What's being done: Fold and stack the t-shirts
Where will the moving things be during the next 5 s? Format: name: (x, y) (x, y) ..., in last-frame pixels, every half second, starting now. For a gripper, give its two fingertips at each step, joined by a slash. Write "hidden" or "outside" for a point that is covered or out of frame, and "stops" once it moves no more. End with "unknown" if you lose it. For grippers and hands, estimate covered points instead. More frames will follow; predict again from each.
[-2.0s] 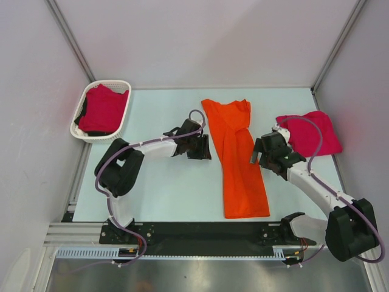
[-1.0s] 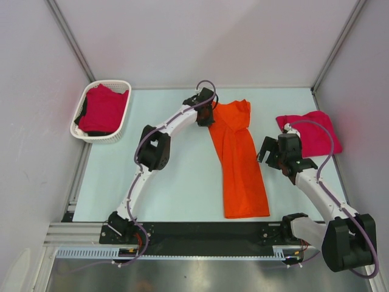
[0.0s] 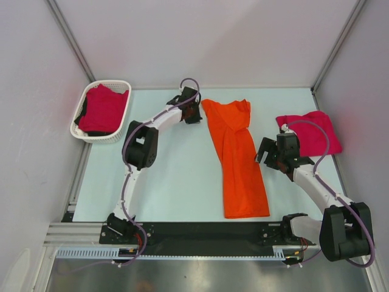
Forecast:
orange t-shirt: (238, 159) (238, 159) (238, 159) (238, 159) (238, 159) (238, 159) (238, 159) (237, 159) (232, 159) (226, 161) (223, 162)
robot's left gripper: (200, 122)/(200, 122) (217, 127)/(217, 127) (208, 124)/(208, 124) (209, 116)/(209, 116) (198, 142)/(208, 140) (218, 191)/(227, 192) (227, 198)/(235, 198) (230, 200)/(230, 200) (218, 198)/(218, 198) (205, 198)/(205, 198) (189, 194)/(204, 192)
robot's right gripper: (256, 157)/(274, 163) (254, 158)/(272, 164) (254, 159)/(272, 165) (254, 159)/(272, 165) (261, 156)/(279, 164) (252, 181)/(268, 190) (250, 202)/(268, 209) (250, 198)/(268, 206) (247, 195)/(265, 202) (245, 194)/(264, 200) (241, 199)/(259, 205)

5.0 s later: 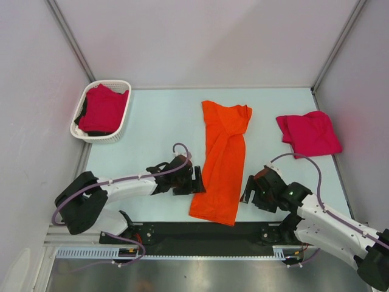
orange t-shirt: (222, 162) (222, 162) (222, 162) (222, 162) (223, 162) (223, 161) (223, 161) (224, 154) (225, 147) stops
robot's left gripper: (188, 193)/(204, 191) (180, 192)/(198, 190) (189, 189)/(205, 188) (192, 190)/(206, 189) (181, 204)/(196, 203) (198, 216)/(210, 216) (201, 222)/(201, 222) (198, 211)/(198, 211) (198, 189)/(198, 189) (203, 175)/(203, 175) (197, 162)/(214, 166)
robot's right gripper: (241, 200)/(259, 206) (235, 210)/(251, 215) (227, 212)/(243, 217) (222, 216)/(236, 220) (222, 217)/(236, 221) (228, 219)/(234, 220) (233, 216)/(233, 216) (232, 202)/(232, 202) (233, 185)/(233, 185) (237, 174)/(237, 174) (240, 166)/(240, 166)

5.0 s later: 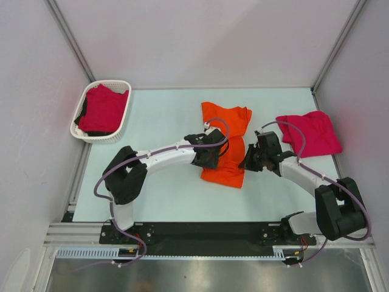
robot's left gripper: (200, 164)/(212, 166) (188, 151)/(209, 153) (183, 158)/(193, 159) (189, 158)/(189, 158) (188, 160)/(188, 160) (188, 162)/(188, 162) (188, 167)/(188, 167) (184, 170)/(198, 170) (188, 173)/(206, 173) (186, 166)/(203, 164) (196, 176)/(212, 174)
robot's right gripper: (240, 166)/(240, 166) (240, 160)/(241, 160) (239, 142)/(249, 144) (229, 164)/(229, 164) (223, 163)/(223, 163) (224, 150)/(224, 150) (245, 140)/(247, 140) (243, 158)/(253, 159) (242, 176)/(256, 184) (235, 174)/(245, 182) (236, 172)/(246, 181)

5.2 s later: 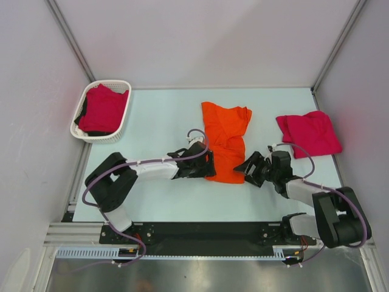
orange t-shirt: (226, 142) (226, 142) (226, 142) (226, 143) (227, 139) (226, 131) (225, 127) (225, 124) stops
robot's left gripper: (200, 175)/(215, 174) (210, 175)/(212, 175) (210, 175)/(212, 175) (211, 175)/(211, 175) (212, 165)/(212, 165) (212, 149)/(212, 149) (213, 133)/(213, 133) (210, 122)/(220, 122) (190, 127)/(209, 127) (192, 127)/(192, 127) (191, 127)/(191, 127)
robot's right gripper: (234, 170)/(243, 178) (229, 167)/(235, 173) (233, 175)/(241, 181) (237, 182)/(237, 182) (244, 171)/(244, 171) (242, 150)/(242, 150) (240, 132)/(240, 132) (241, 124)/(241, 125) (230, 121)/(247, 123) (227, 128)/(227, 128) (222, 129)/(222, 129)

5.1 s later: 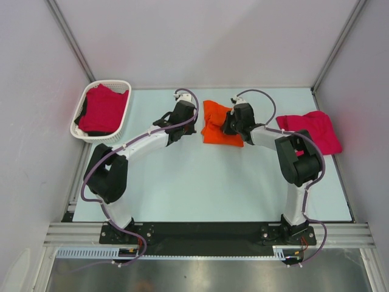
robot's left gripper: (191, 127)/(191, 127) (190, 127)/(190, 127) (203, 120)/(203, 120) (220, 117)/(220, 117) (215, 109)/(215, 109) (214, 116)/(214, 116) (213, 112)/(213, 112) (212, 112)/(212, 112) (210, 112)/(210, 112) (210, 112)/(210, 112) (209, 119)/(209, 119)
robot's right gripper: (222, 128)/(222, 128) (227, 106)/(227, 106) (240, 99)/(240, 99) (242, 119)/(242, 119) (241, 121)/(241, 121) (244, 106)/(244, 106) (236, 133)/(236, 133) (232, 128)/(232, 128) (235, 123)/(235, 123) (232, 109)/(232, 109) (232, 108)/(232, 108)

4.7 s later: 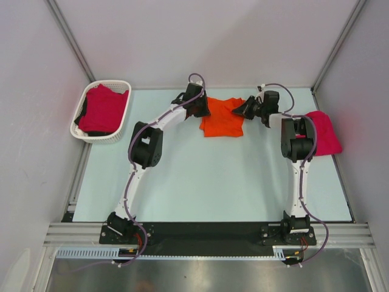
robot's left gripper: (210, 114)/(210, 114) (209, 119)/(209, 119) (200, 111)/(208, 111) (195, 113)/(211, 112) (194, 112)/(211, 110) (197, 107)/(213, 104) (200, 108)/(211, 106) (202, 110)/(213, 108) (203, 109)/(213, 107) (201, 110)/(212, 108) (206, 108)/(207, 108)
robot's right gripper: (232, 111)/(232, 111) (231, 107)/(231, 107) (239, 101)/(239, 101) (256, 93)/(264, 96) (241, 109)/(248, 113) (240, 108)/(247, 112) (238, 104)/(244, 109) (235, 106)/(241, 110) (230, 110)/(236, 113) (235, 110)/(242, 113) (232, 109)/(239, 112)

